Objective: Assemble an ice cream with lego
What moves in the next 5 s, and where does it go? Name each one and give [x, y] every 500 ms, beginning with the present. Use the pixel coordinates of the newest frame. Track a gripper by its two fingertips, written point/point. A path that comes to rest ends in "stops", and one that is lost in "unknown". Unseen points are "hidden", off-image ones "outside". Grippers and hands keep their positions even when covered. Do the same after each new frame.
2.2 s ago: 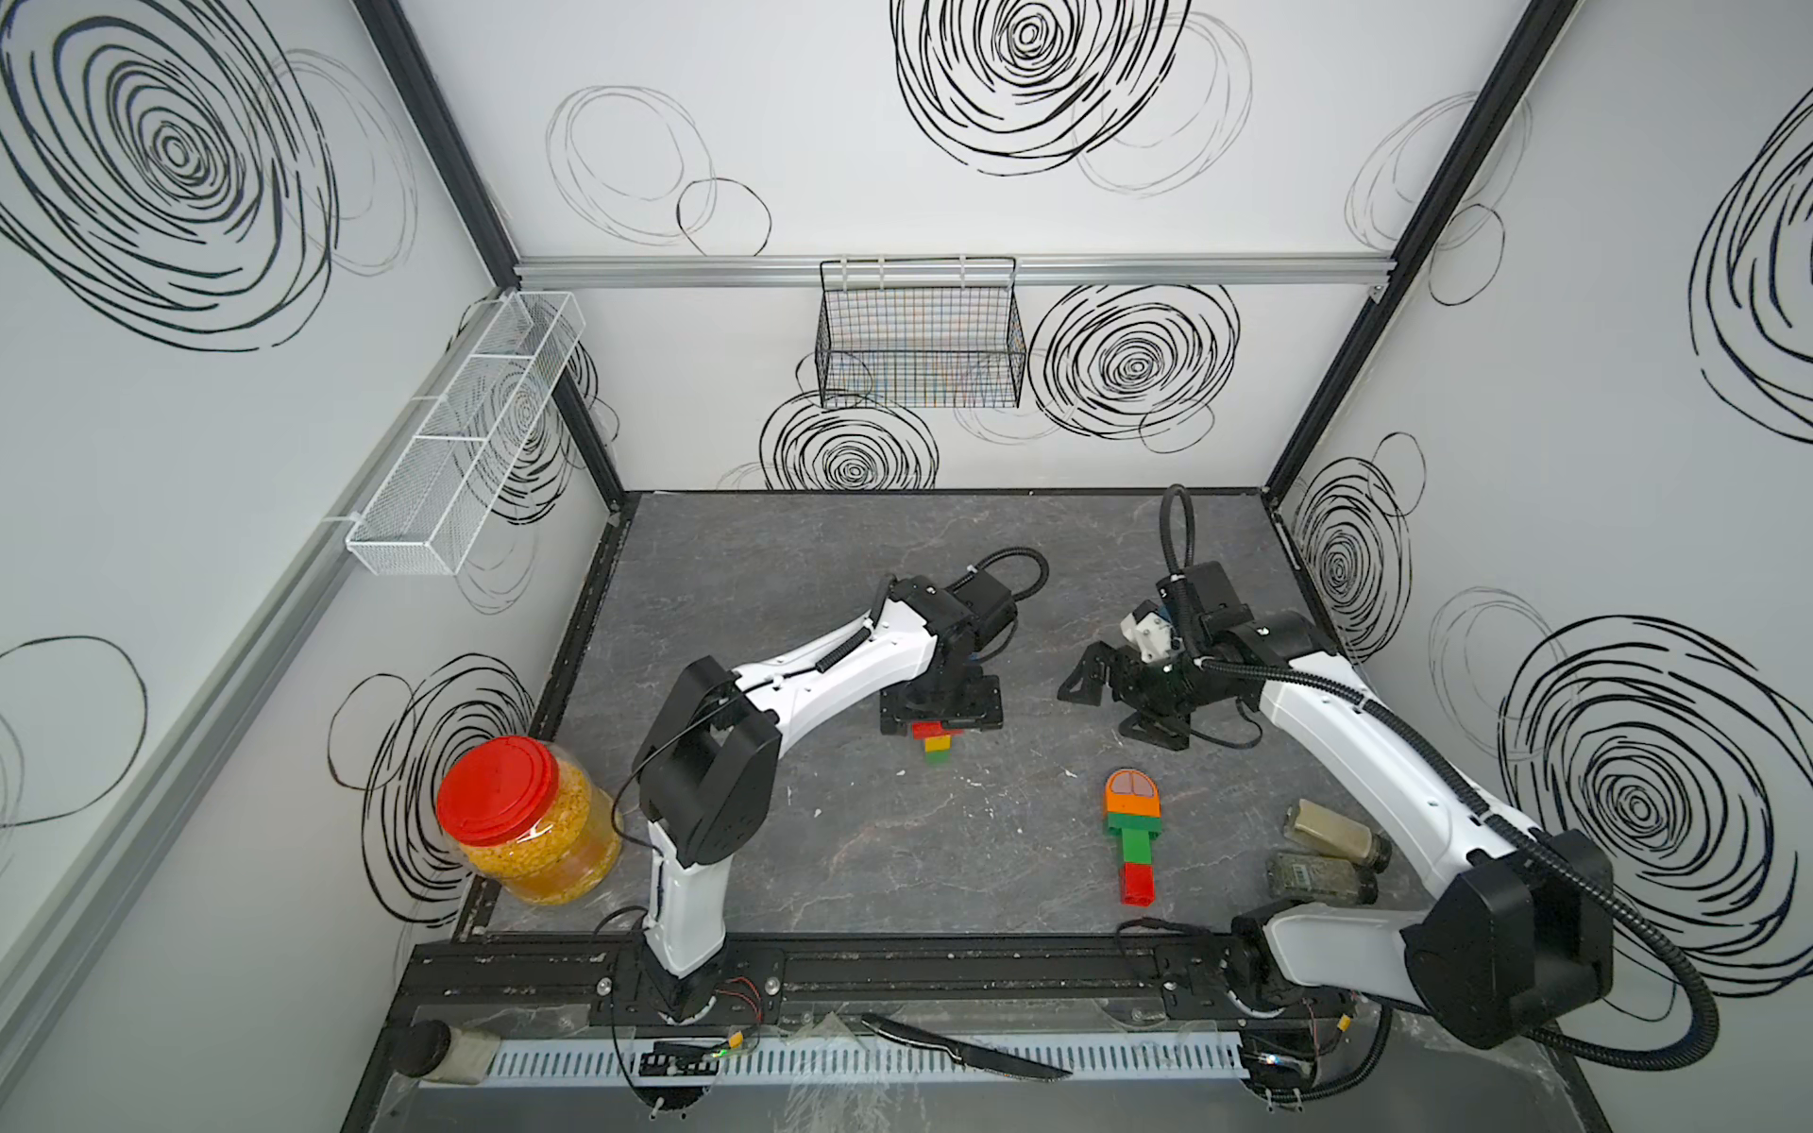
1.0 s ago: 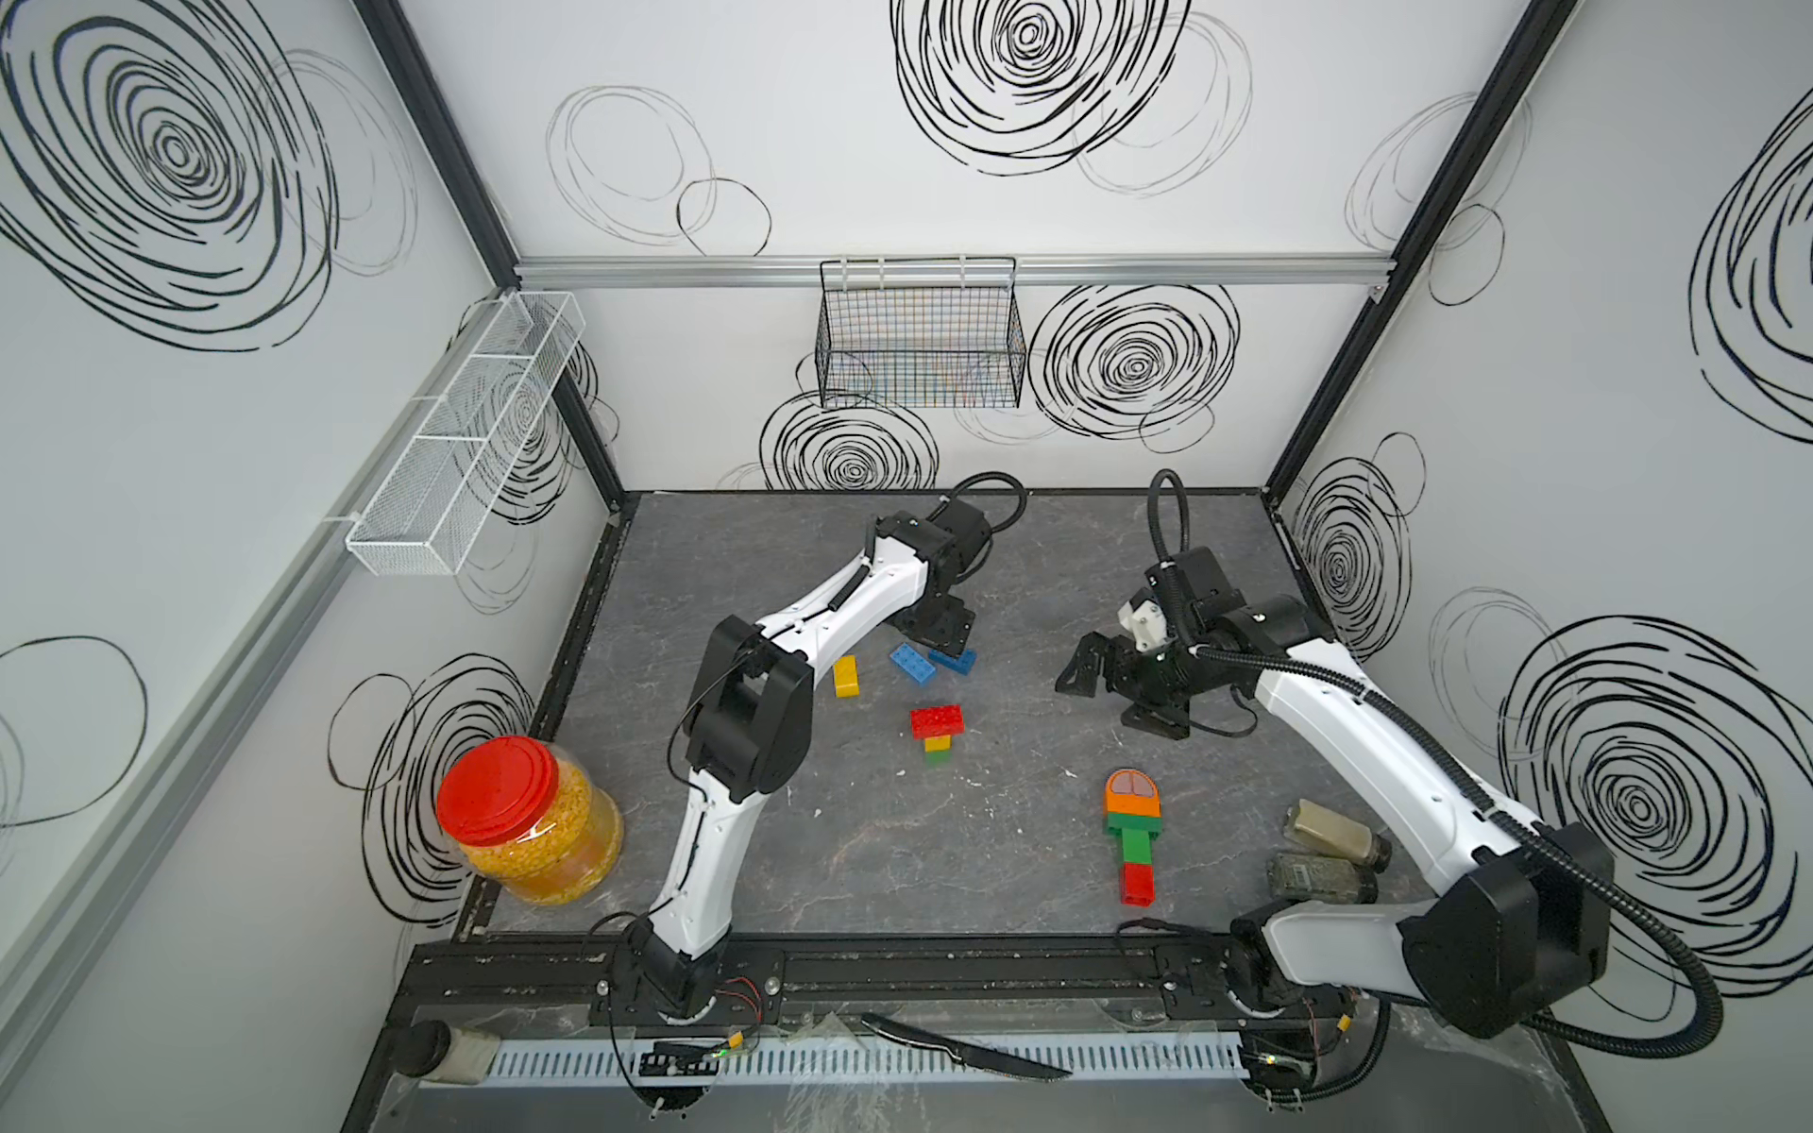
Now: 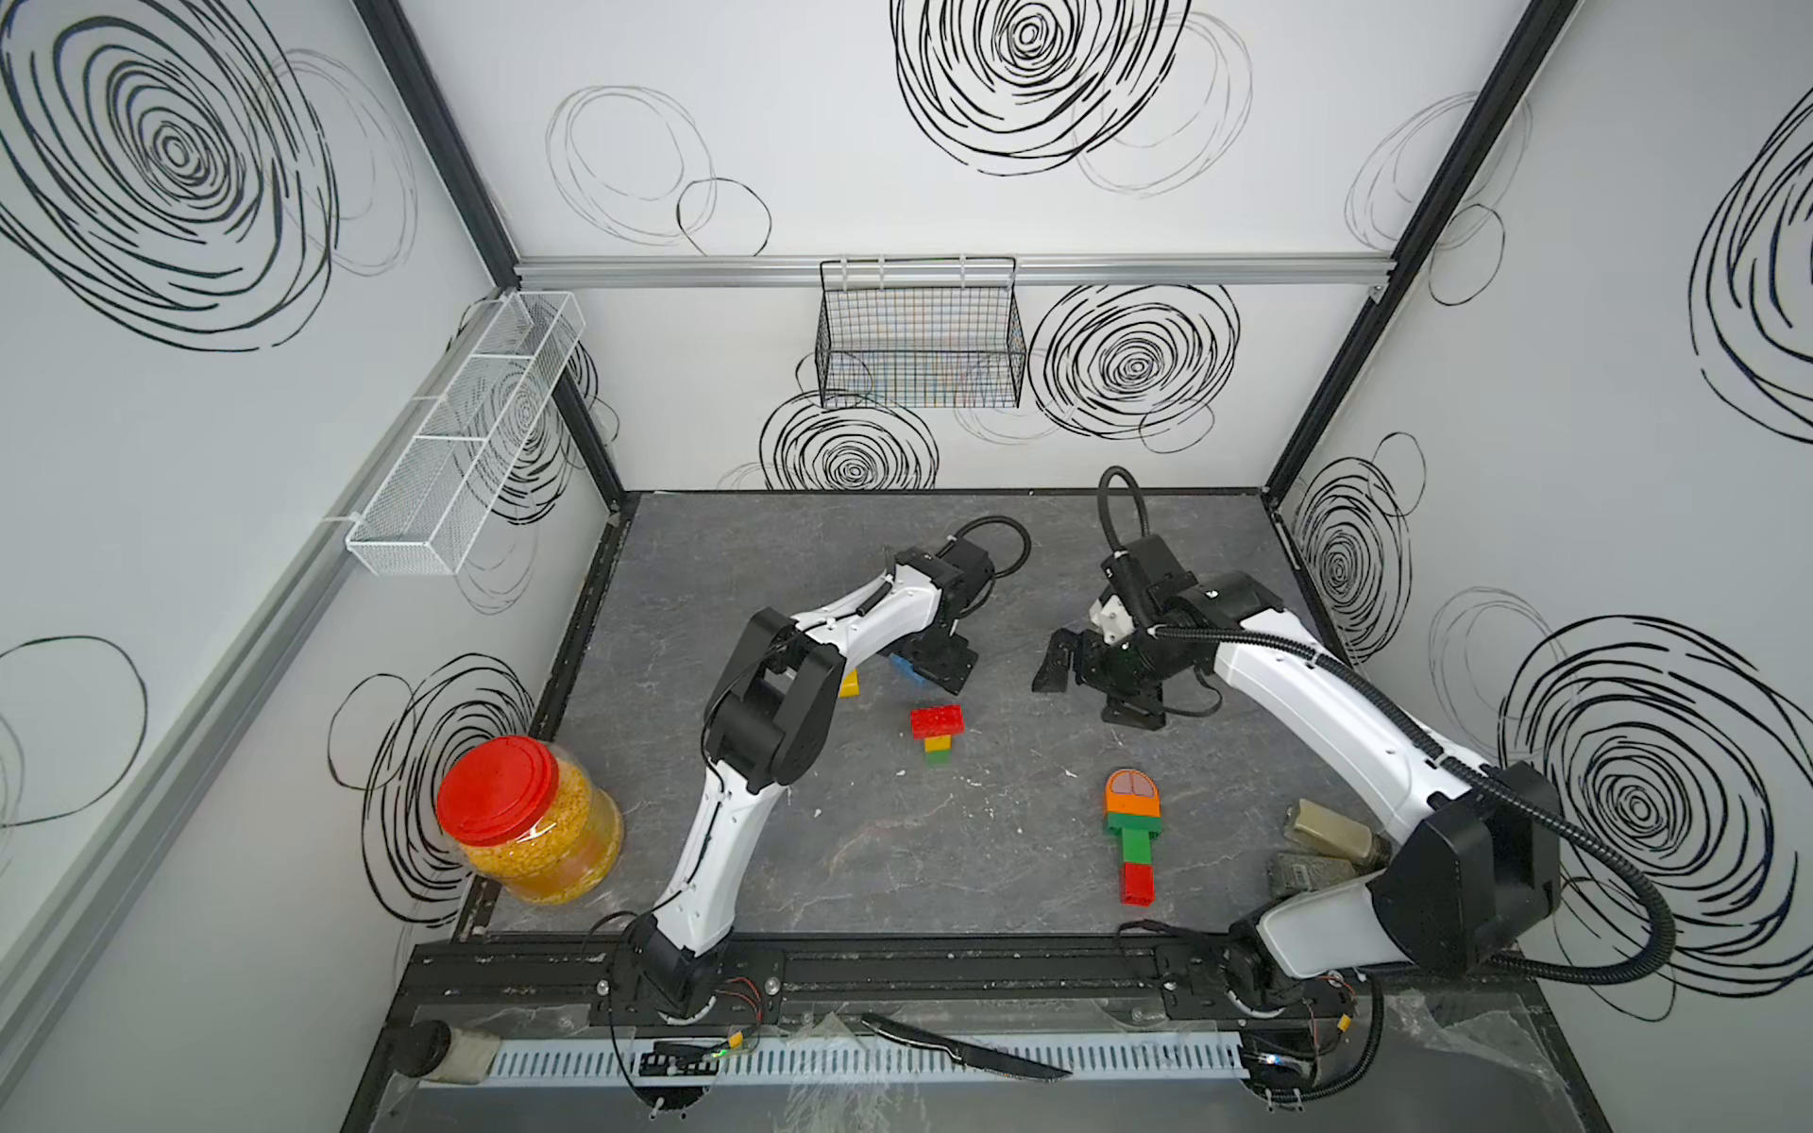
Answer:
left gripper: [892, 657]/[952, 688] [883, 649]/[937, 674] [877, 648]/[932, 671] [873, 651]/[931, 673] [870, 651]/[929, 670] [870, 651]/[929, 668] [870, 651]/[929, 668] [870, 651]/[929, 666] [867, 635]/[927, 644] [880, 664]/[943, 668] [897, 724]/[969, 718]

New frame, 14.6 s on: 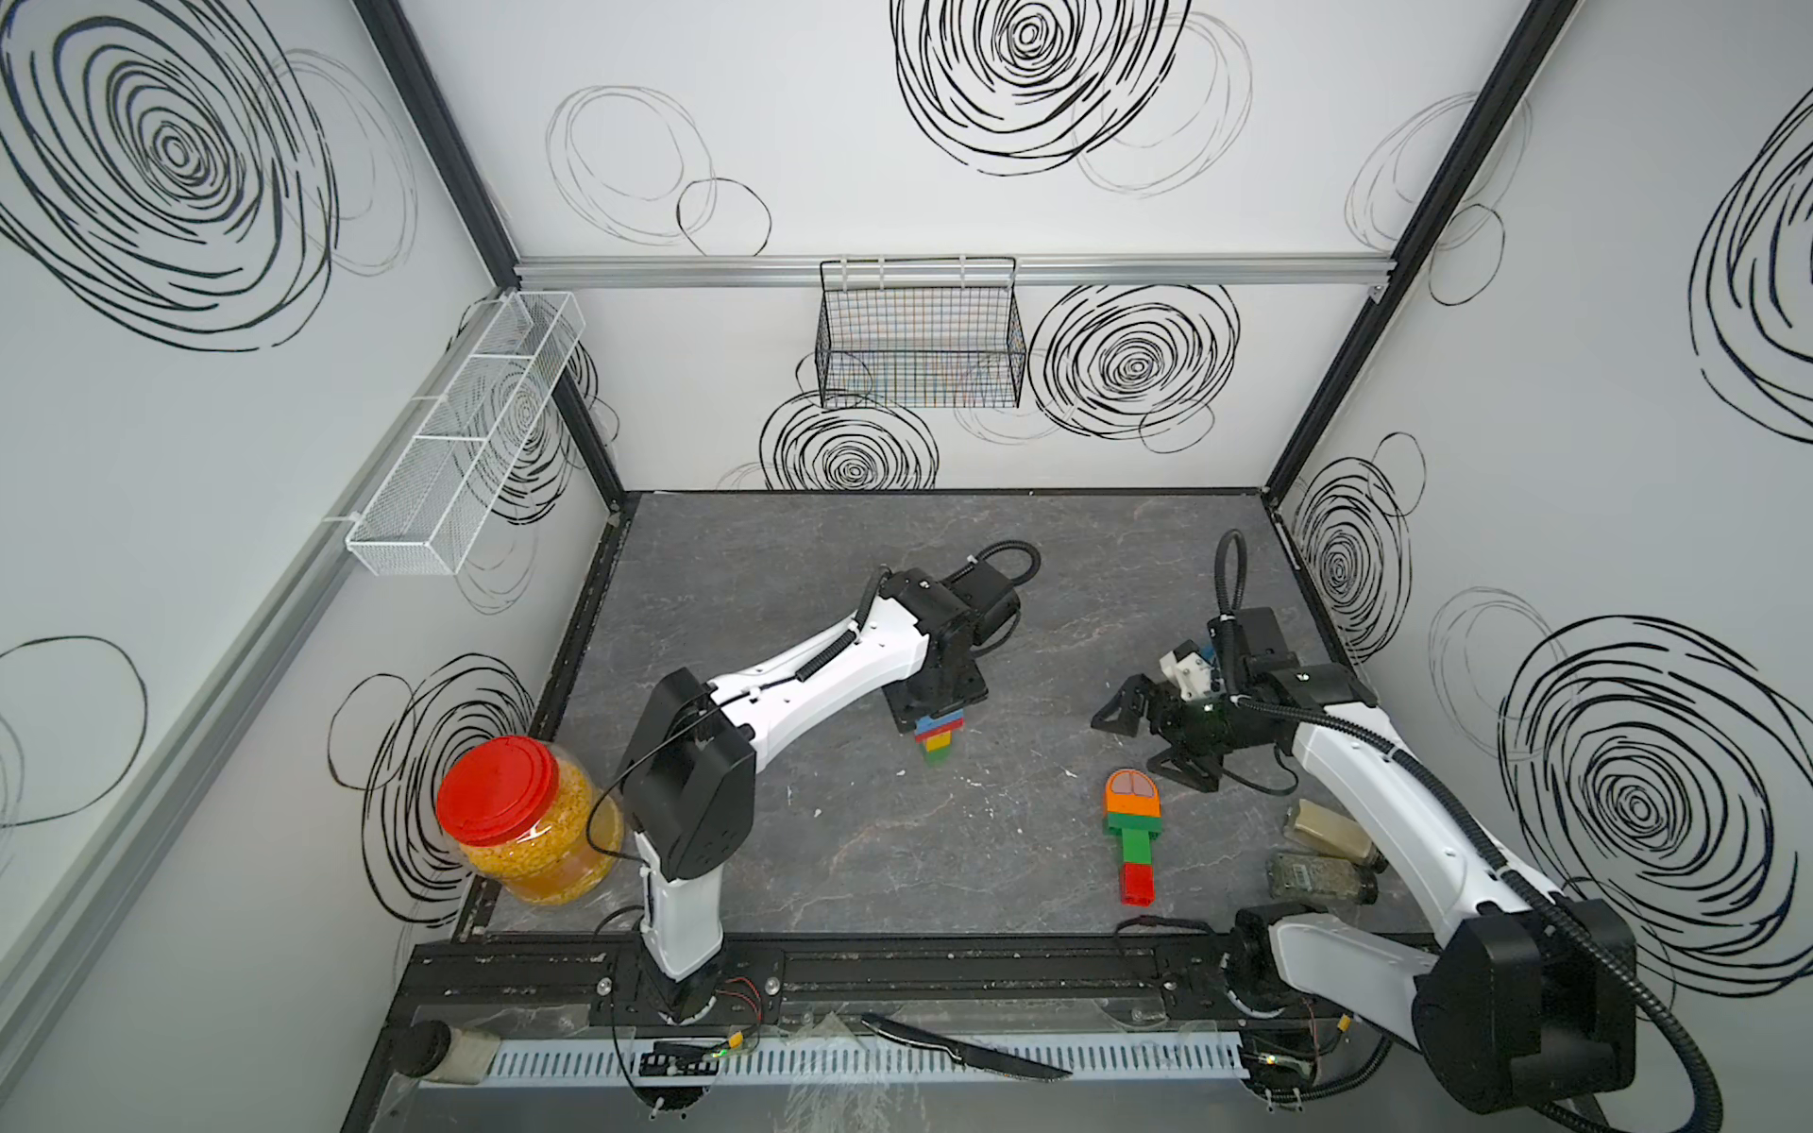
left gripper: [904, 728]/[974, 700] [904, 725]/[974, 703] [904, 722]/[974, 711] [901, 719]/[972, 717] [901, 719]/[972, 717] [901, 719]/[972, 717] [901, 719]/[972, 717] [901, 719]/[975, 717] [899, 712]/[987, 708] [896, 703]/[999, 697] [884, 676]/[944, 661]
right gripper: [1093, 725]/[1150, 765] [1093, 725]/[1150, 765] [1093, 725]/[1150, 765] [1093, 725]/[1150, 765] [1093, 725]/[1150, 765] [1094, 724]/[1151, 763] [1096, 719]/[1153, 759] [1096, 719]/[1153, 759] [1091, 716]/[1149, 755] [1084, 712]/[1143, 750] [1032, 665]/[1096, 680]

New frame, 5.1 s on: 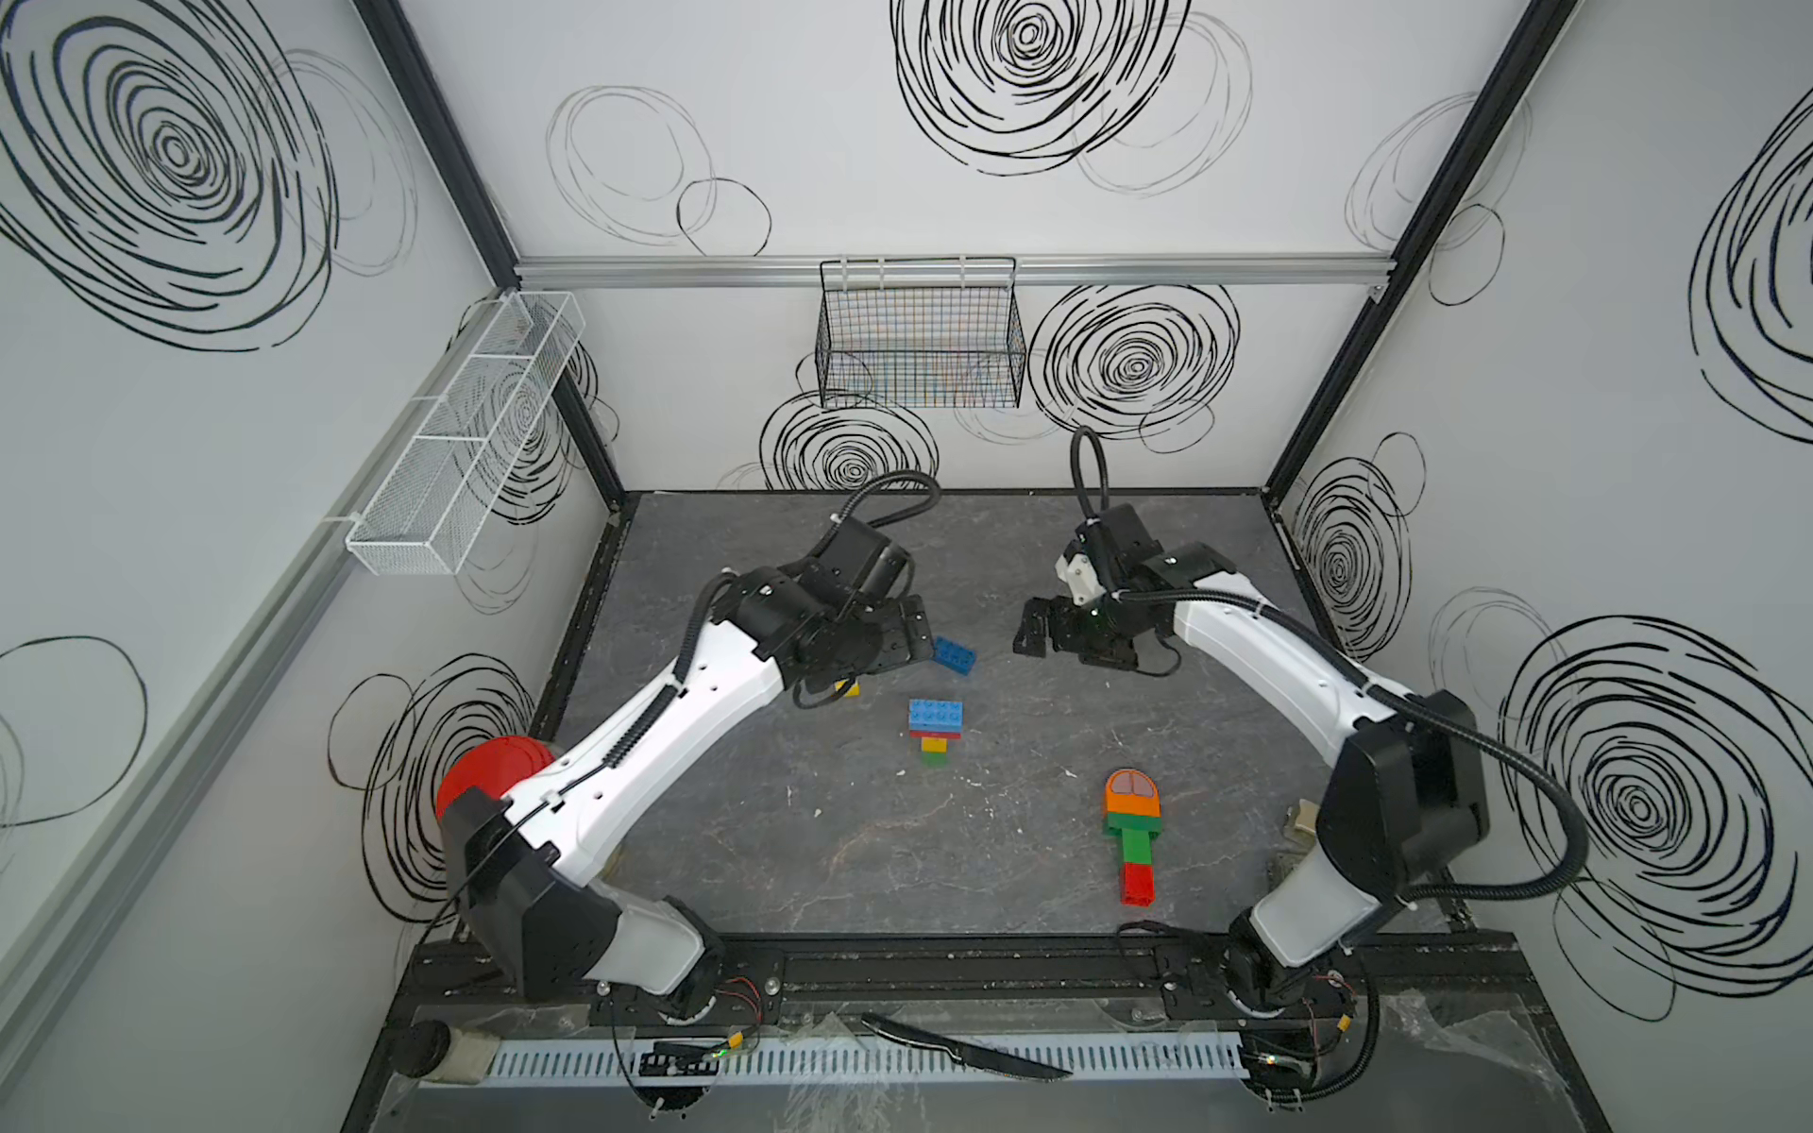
dark blue lego brick: [952, 654] [952, 654] [959, 654] [972, 653] [983, 649] [983, 649] [983, 649] [983, 649] [989, 626] [974, 618] [934, 658]
left gripper: [881, 668]/[926, 651] [808, 695]/[839, 678] [791, 708]/[822, 692] [788, 711]/[819, 697] stops
right gripper: [1017, 651]/[1082, 660] [936, 643]/[989, 637] [936, 656]/[998, 641] [952, 661]/[1017, 645] [953, 653]/[1016, 638] [958, 646]/[1014, 632] [962, 644]/[1011, 632] [966, 643]/[1009, 632] [974, 624]/[1015, 611] [965, 614]/[1001, 617] [934, 648]/[966, 674]

